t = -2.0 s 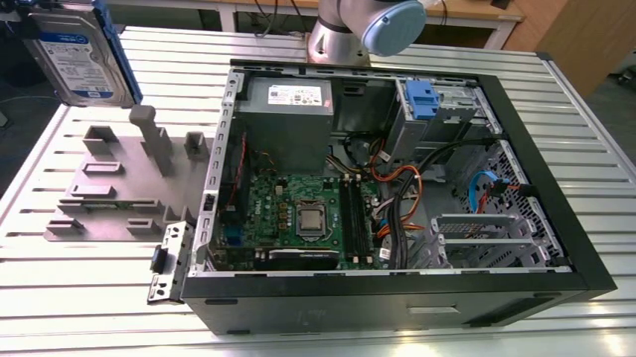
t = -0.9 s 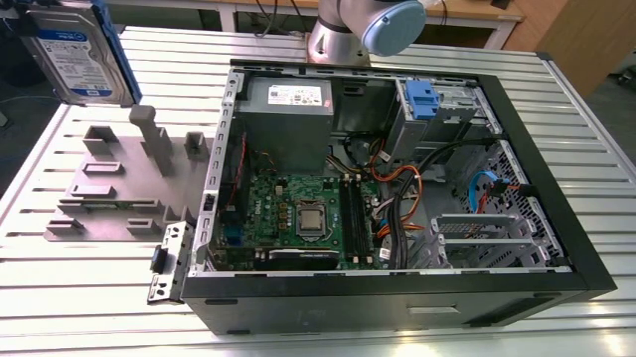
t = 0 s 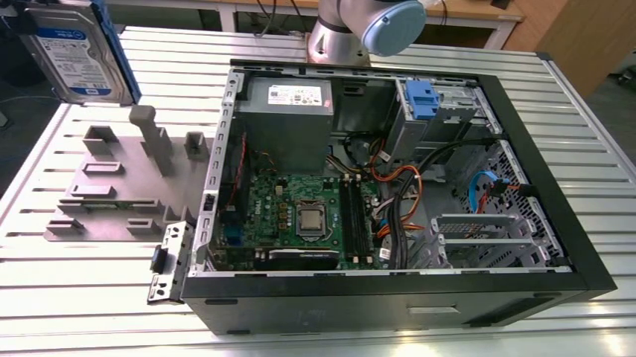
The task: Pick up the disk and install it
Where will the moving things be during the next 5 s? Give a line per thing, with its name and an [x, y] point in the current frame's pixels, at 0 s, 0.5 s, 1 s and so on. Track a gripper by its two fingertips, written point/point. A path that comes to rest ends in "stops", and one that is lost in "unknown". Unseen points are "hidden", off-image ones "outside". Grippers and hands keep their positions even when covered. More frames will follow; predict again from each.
hard disk in blue caddy: [79, 52] [79, 51] [78, 50] [78, 49] [77, 48] [76, 47] [75, 46] [75, 45] [73, 42] [71, 39] [68, 35]
robot gripper: [27, 26]/[32, 20] [26, 24]/[31, 18] [25, 23]/[30, 17] [25, 22]/[30, 16] [24, 21]/[29, 15] [23, 20]/[28, 14] [22, 19]/[27, 13] [21, 17]/[26, 11] [19, 14]/[24, 9] [16, 10]/[21, 5] [13, 6]/[18, 2]

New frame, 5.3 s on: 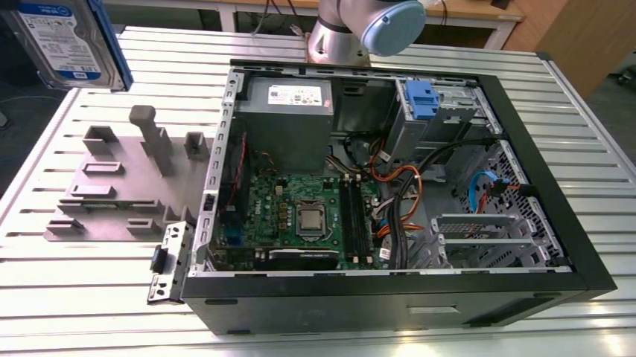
hard disk in blue caddy: [67, 33] [66, 31] [65, 30] [64, 29] [63, 28] [63, 26] [63, 25] [62, 24] stops

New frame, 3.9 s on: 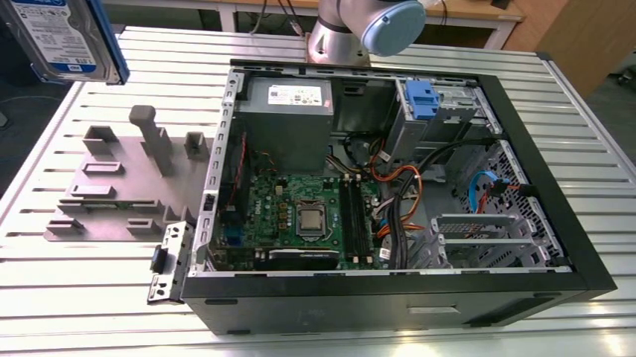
hard disk in blue caddy: [62, 23] [61, 22] [60, 21] [59, 20] [59, 19] [58, 18] [58, 16] [57, 15] stops

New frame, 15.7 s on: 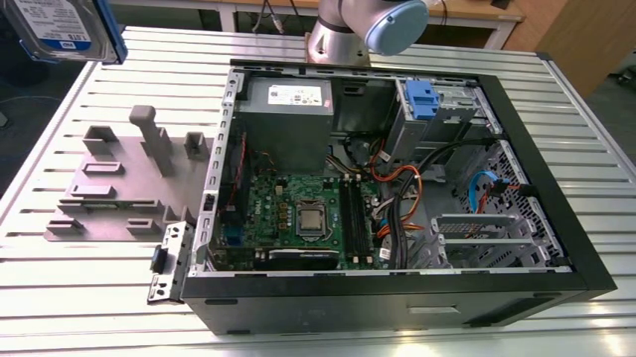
hard disk in blue caddy: [56, 0] [59, 3] [60, 5] [60, 6] [59, 8] [61, 11] [62, 12] [63, 14] [65, 15] stops

